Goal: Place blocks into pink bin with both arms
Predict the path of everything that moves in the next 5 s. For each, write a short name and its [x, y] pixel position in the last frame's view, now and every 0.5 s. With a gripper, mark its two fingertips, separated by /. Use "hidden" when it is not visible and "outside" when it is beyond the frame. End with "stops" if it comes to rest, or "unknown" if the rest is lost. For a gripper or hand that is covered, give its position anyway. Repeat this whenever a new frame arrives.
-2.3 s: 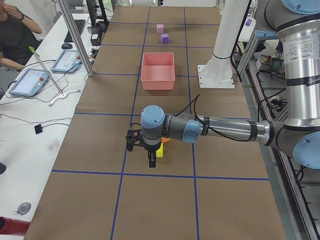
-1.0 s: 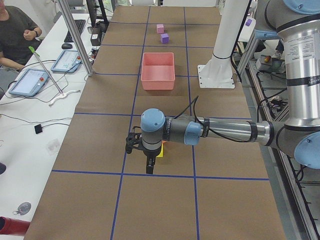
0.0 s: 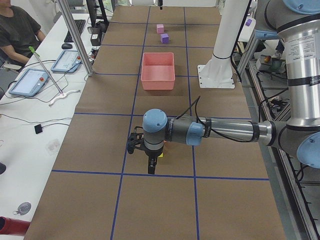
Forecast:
pink block: [160, 29] [160, 29] [160, 29] [160, 29] [156, 27] [150, 25] [152, 35] [157, 48] [162, 60] [160, 63] [159, 66]
robot's left gripper: [152, 172]/[155, 154] [152, 171]/[155, 154] [151, 170]/[154, 153] [151, 170]/[154, 153] [150, 169]/[152, 151] [153, 161]/[153, 145] [155, 154]/[154, 139] [156, 155]/[154, 140] [156, 156]/[155, 143] [156, 155]/[154, 142] [156, 149]/[155, 140]
robot's right gripper: [162, 11]/[161, 8] [162, 22]/[162, 18] [162, 28]/[161, 23] [162, 30]/[161, 26] [161, 31]/[160, 28] [152, 27]/[152, 24] [152, 38]/[153, 35] [161, 54]/[162, 51] [162, 61]/[164, 58] [162, 62]/[164, 58] [157, 49]/[160, 45]

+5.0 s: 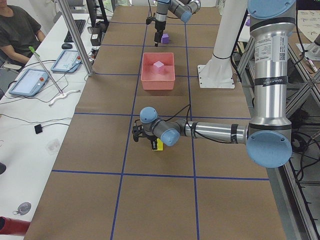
purple block: [165, 38] [165, 38] [165, 38] [165, 38] [165, 38] [165, 38] [166, 38] [161, 37] [155, 36] [159, 50] [164, 66]
yellow block: [158, 144] [151, 103] [147, 77] [150, 76] [152, 76] stops
robot's left gripper: [155, 147]/[154, 139] [139, 104]/[136, 97] [151, 76]/[148, 70] [155, 72]/[152, 67] [157, 74]/[154, 68] [158, 74]/[154, 67] [158, 74]/[154, 68] [157, 72]/[152, 65] [154, 82]/[151, 73] [165, 114]/[165, 104] [168, 135]/[167, 124]
robot's right gripper: [157, 48]/[160, 44] [157, 38]/[159, 33] [159, 34]/[160, 29] [160, 35]/[160, 29] [163, 41]/[162, 35] [166, 41]/[164, 35] [166, 40]/[164, 35] [164, 39]/[162, 35] [154, 38]/[154, 34] [157, 50]/[158, 47] [163, 67]/[164, 64]

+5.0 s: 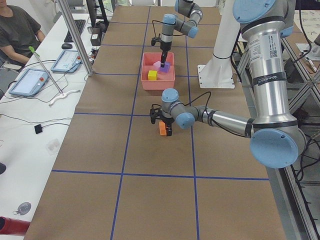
purple block: [165, 67] hidden hidden hidden [164, 82] stops
orange block: [165, 128] [164, 120] [163, 113] [161, 98] [156, 68] [160, 66] [163, 68] [166, 70] stops
robot's left gripper: [168, 135]/[167, 124] [164, 128]/[162, 117] [162, 128]/[161, 120] [159, 100]/[157, 93] [155, 68]/[152, 62] [160, 69]/[157, 64] [162, 71]/[158, 63] [161, 78]/[158, 68] [155, 105]/[155, 93] [144, 144]/[149, 129] [143, 165]/[148, 147]
robot's right gripper: [163, 68]/[164, 65] [164, 71]/[166, 66] [163, 64]/[165, 59] [159, 45]/[161, 41] [161, 41]/[163, 37] [161, 41]/[162, 37] [160, 40]/[161, 35] [156, 29]/[157, 25] [156, 14]/[156, 9] [158, 9]/[157, 5] [157, 8]/[157, 4]

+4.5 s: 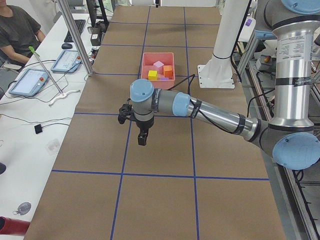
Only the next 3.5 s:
robot's left gripper: [144, 144]/[149, 128] [143, 165]/[148, 147] [145, 172]/[147, 153] [152, 174]/[154, 155] stops

